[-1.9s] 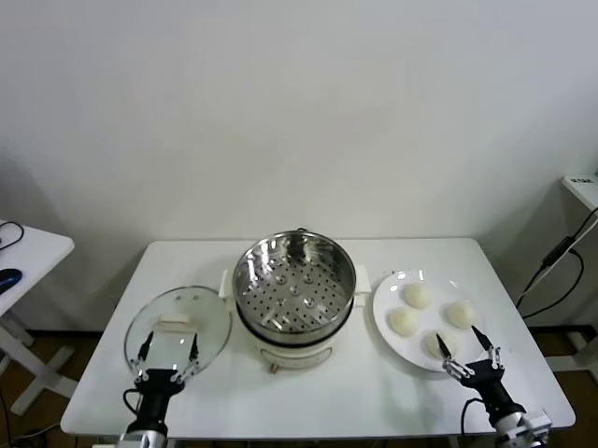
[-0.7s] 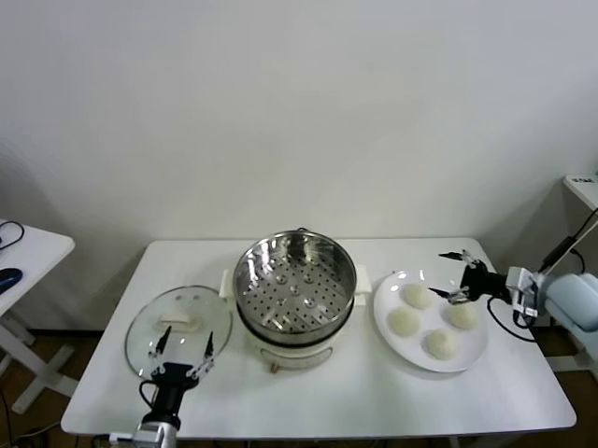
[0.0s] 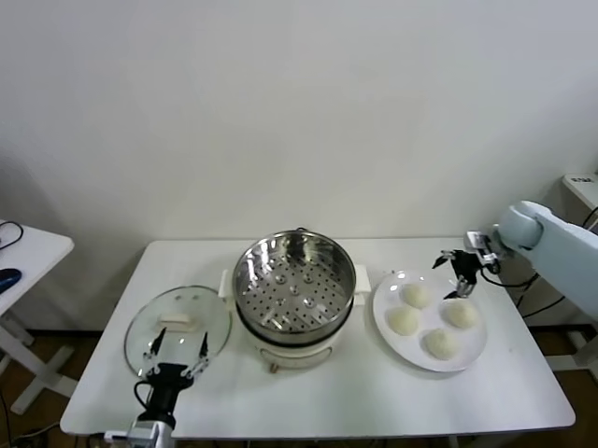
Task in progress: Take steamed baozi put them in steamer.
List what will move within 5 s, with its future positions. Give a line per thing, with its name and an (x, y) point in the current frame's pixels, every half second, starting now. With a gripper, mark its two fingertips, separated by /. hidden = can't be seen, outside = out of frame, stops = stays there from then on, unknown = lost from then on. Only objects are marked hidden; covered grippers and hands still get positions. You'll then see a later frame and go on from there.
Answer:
white baozi: (417, 295) (417, 295) (417, 295) (417, 295) (413, 294) (404, 263) (381, 229) (334, 225) (306, 246) (296, 261) (297, 266)
robot's left gripper: (165, 328)/(205, 332) (153, 328)/(194, 331) (146, 330)/(188, 332) (145, 330)/(187, 333) (142, 333)/(184, 335) (139, 334)/(182, 336) (144, 337)/(187, 340) (142, 331)/(184, 335) (153, 329)/(195, 334) stops
robot's right gripper: (431, 270)/(442, 300) (419, 276)/(431, 304) (415, 285)/(428, 312) (415, 285)/(427, 309) (413, 284)/(424, 306) (402, 255)/(416, 278) (362, 209)/(387, 228) (303, 225)/(333, 234) (282, 248)/(310, 252) (283, 261)/(311, 263) (282, 266)/(311, 269)

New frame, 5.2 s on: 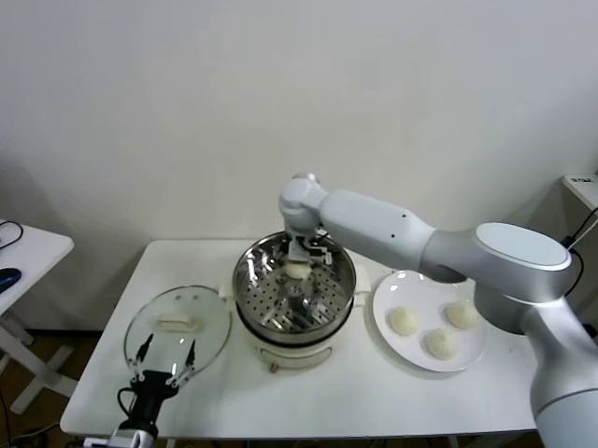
white baozi: (403, 321) (403, 321) (403, 321) (403, 321) (403, 321) (403, 321) (403, 321) (403, 321) (402, 321) (401, 313) (399, 289)
robot's right gripper: (281, 266)/(314, 270) (285, 261)/(319, 265) (322, 228)/(354, 246) (394, 220)/(410, 251) (410, 267)/(422, 299) (404, 296)/(415, 326) (400, 307)/(412, 337) (400, 307)/(412, 337) (399, 309)/(410, 338) (399, 307)/(408, 333) (394, 268)/(402, 294)

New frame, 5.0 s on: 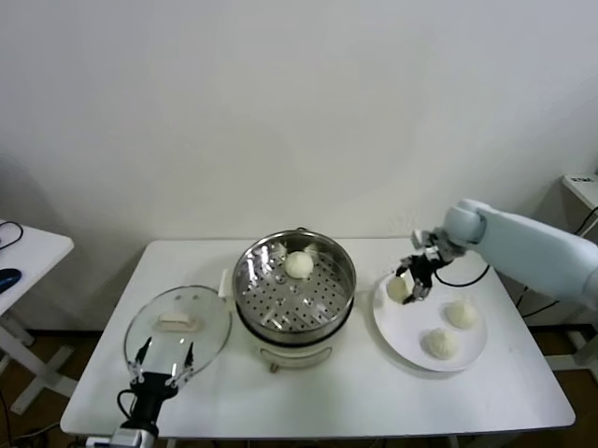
white baozi: (399, 289) (369, 232) (298, 247) (280, 262) (274, 277) (269, 291) stops
robot's right gripper: (394, 268)/(402, 294) (357, 221)/(363, 248) (283, 241)/(289, 268) (264, 270)/(270, 296) (265, 277)/(272, 303) (266, 280)/(275, 309) (271, 268)/(283, 298) (337, 251)/(355, 283) (415, 283)/(434, 317) (436, 318)/(454, 352) (438, 327)/(455, 360)

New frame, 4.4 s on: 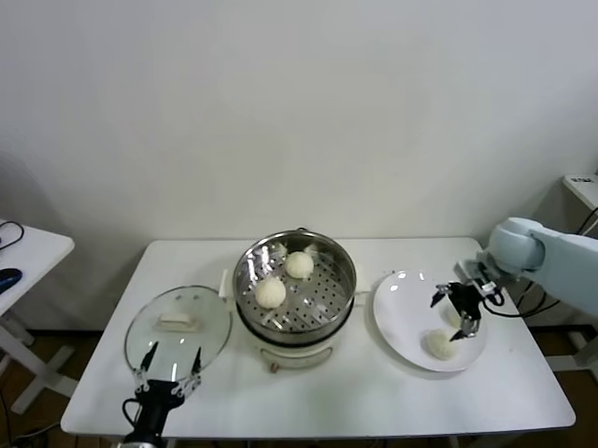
white baozi: (441, 343) (441, 343) (441, 343) (441, 343) (420, 304) (398, 264) (344, 271) (306, 301) (299, 315) stops
robot's right gripper: (434, 314)/(452, 348) (438, 326)/(455, 359) (437, 329)/(454, 362) (436, 333)/(449, 359) (423, 306)/(439, 332) (380, 254)/(405, 276) (322, 268)/(354, 274) (291, 304)/(322, 302) (284, 317)/(315, 312) (284, 322)/(317, 317) (283, 316)/(321, 311)

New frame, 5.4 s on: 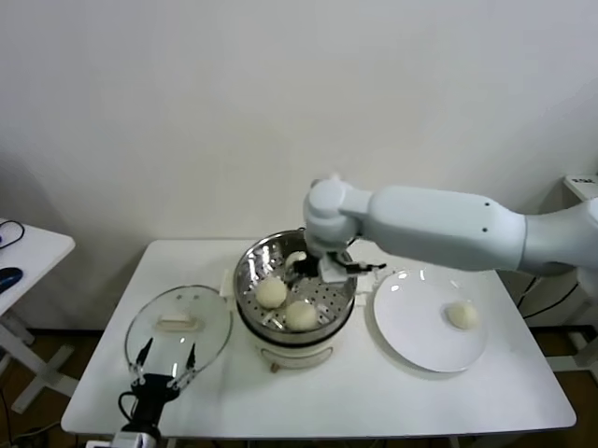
white baozi: (462, 315) (462, 315) (462, 315) (462, 315) (462, 315) (461, 314) (454, 308) (427, 277) (400, 247) (364, 246) (324, 264)
robot's left gripper: (153, 338)/(194, 342) (161, 333)/(202, 340) (170, 331)/(212, 338) (166, 335)/(208, 342) (164, 336)/(206, 342) (164, 335)/(205, 341) (165, 333)/(206, 339) (165, 334)/(206, 340) (175, 332)/(216, 340) stops
robot's right gripper: (295, 282)/(334, 283) (378, 240)/(406, 268) (452, 274)/(471, 307) (472, 297)/(488, 329) (465, 298)/(479, 329) (456, 301)/(470, 331) (457, 304)/(469, 329) (451, 291)/(460, 314) (407, 238)/(413, 261) (347, 231)/(351, 255) (322, 258)/(327, 282)

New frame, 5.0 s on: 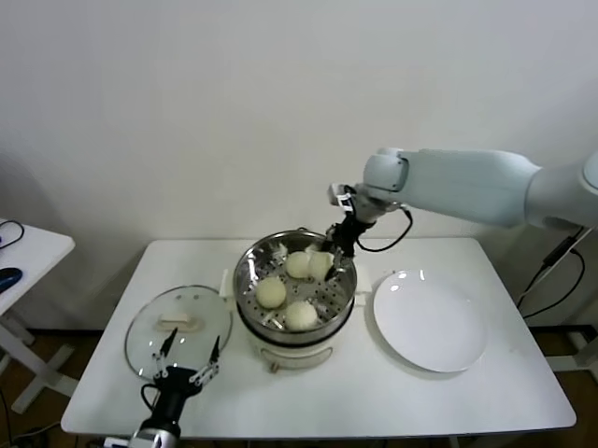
white baozi: (321, 265) (324, 279) (326, 282) stops
robot's left gripper: (177, 328)/(218, 335) (176, 328)/(217, 335) (174, 329)/(215, 336) (173, 329)/(214, 336) (171, 328)/(212, 336) (164, 319)/(207, 326) (166, 319)/(210, 326) (162, 318)/(207, 328) (153, 302)/(184, 324) (161, 298)/(173, 322) (167, 295)/(175, 319)
robot's right gripper: (321, 259)/(327, 284) (324, 274)/(329, 298) (327, 273)/(332, 297) (326, 273)/(333, 300) (322, 264)/(331, 294) (326, 239)/(329, 272) (351, 216)/(339, 250) (399, 218)/(371, 243) (454, 253)/(419, 268) (471, 265)/(434, 278) (479, 262)/(441, 274)

